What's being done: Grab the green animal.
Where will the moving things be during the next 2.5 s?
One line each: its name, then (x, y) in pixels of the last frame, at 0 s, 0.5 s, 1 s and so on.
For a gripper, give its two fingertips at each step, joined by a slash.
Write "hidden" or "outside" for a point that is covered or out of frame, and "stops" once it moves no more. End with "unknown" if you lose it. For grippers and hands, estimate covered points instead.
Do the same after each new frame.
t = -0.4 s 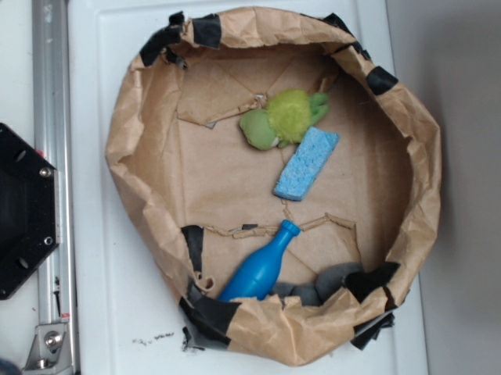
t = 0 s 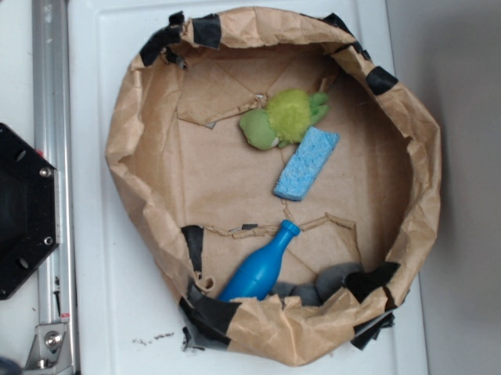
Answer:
green plush animal: (283, 119) (283, 119) (283, 119) (290, 117) (323, 107) (312, 121)
blue sponge: (306, 163) (306, 163) (306, 163) (310, 163) (330, 163) (319, 172)
robot's right gripper: outside (157, 88)/(183, 183) (246, 94)/(261, 172) (268, 99)/(273, 162) (305, 95)/(305, 143) (285, 98)/(277, 156)

